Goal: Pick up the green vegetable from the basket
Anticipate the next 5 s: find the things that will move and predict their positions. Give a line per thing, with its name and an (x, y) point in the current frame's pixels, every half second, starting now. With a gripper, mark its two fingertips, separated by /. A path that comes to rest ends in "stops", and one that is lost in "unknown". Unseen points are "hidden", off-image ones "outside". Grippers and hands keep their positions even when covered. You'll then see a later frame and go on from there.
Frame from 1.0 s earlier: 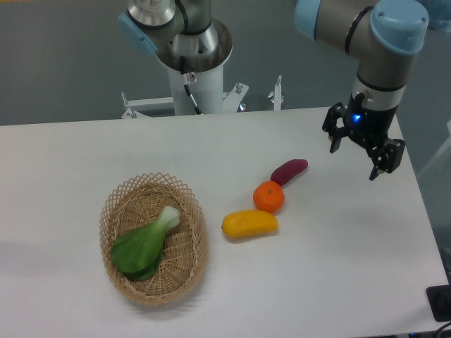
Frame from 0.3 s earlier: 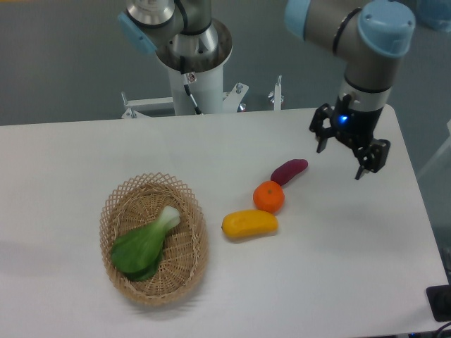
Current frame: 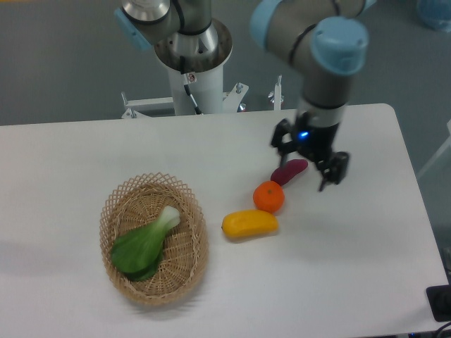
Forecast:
green bok choy: (143, 247) (143, 247) (143, 247) (143, 247) (143, 247) (143, 247) (145, 250) (154, 250) (191, 243) (245, 230) (296, 211)
gripper: (328, 186)/(291, 164) (235, 215)/(199, 196) (184, 226)/(153, 203) (177, 237)/(149, 216) (178, 232)/(150, 212) (179, 236)/(150, 217) (172, 234)/(158, 225) (174, 235)/(161, 226) (215, 225)/(199, 216) (284, 208)/(265, 198) (335, 189)/(317, 178)

